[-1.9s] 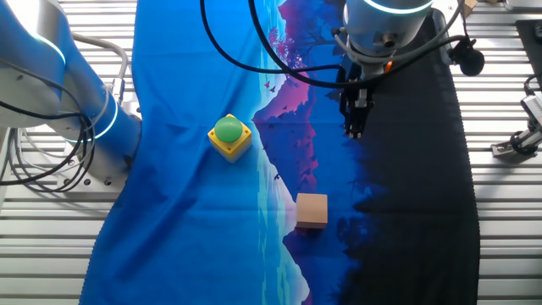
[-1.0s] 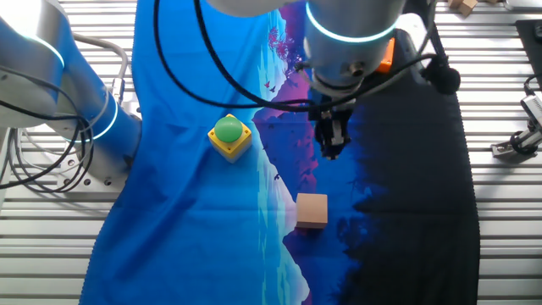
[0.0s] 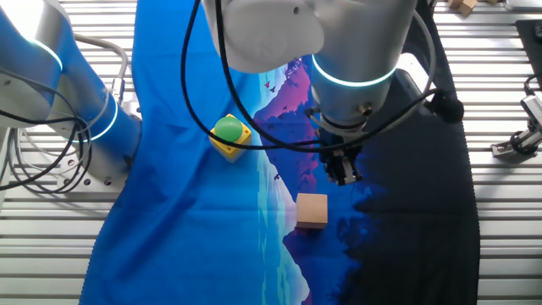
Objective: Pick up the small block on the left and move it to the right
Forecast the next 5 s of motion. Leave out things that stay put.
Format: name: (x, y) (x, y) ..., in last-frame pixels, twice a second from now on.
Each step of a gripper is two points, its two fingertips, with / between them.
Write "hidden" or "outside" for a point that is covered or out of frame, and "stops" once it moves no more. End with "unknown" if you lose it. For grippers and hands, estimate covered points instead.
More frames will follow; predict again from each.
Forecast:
black robot gripper: (348, 183)/(336, 162) (359, 186)/(346, 165) (359, 188)/(347, 166) (356, 196)/(347, 172) (355, 196)/(348, 172) (355, 195)/(349, 171) (357, 217)/(349, 192) (354, 228)/(347, 203) (345, 232)/(340, 206) (335, 235)/(332, 208) (328, 237)/(327, 209)

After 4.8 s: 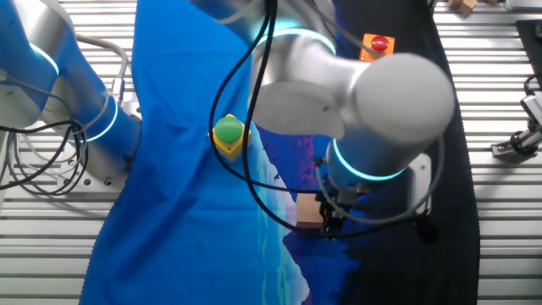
small wooden block: (312, 211) (312, 211) (312, 211) (312, 210) (312, 209) (312, 207) (315, 198) (318, 189) (322, 178) (326, 170) (326, 170)
black robot gripper: (329, 236)/(328, 209) (326, 238)/(326, 209) (324, 238)/(324, 209) (325, 235)/(325, 208) (325, 232)/(325, 207) (326, 228)/(326, 204) (331, 219)/(331, 196) (336, 211)/(336, 187) (340, 200)/(340, 177) (344, 193)/(344, 170) (346, 194)/(346, 170)

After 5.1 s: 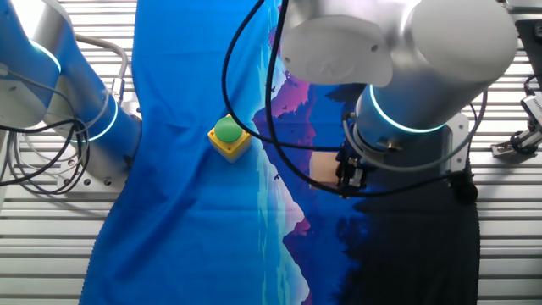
small wooden block: (326, 170) (327, 172) (327, 176) (327, 178) (326, 172) (317, 137) (307, 106) (300, 99) (301, 102) (307, 114) (313, 125)
black robot gripper: (346, 194)/(346, 170) (348, 195)/(346, 171) (353, 195)/(347, 172) (357, 194)/(348, 172) (358, 187)/(348, 165) (343, 153)/(337, 131) (328, 123)/(326, 101) (316, 118)/(317, 95) (315, 119)/(316, 95) (317, 122)/(317, 97) (318, 126)/(317, 98)

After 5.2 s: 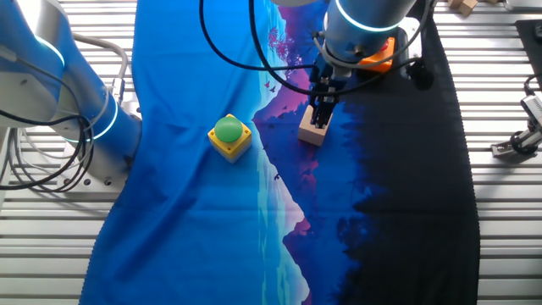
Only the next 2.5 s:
black robot gripper: (318, 127)/(318, 98) (318, 127)/(318, 99) (314, 128)/(314, 100) (310, 126)/(309, 99) (305, 124)/(304, 99) (302, 122)/(300, 98)

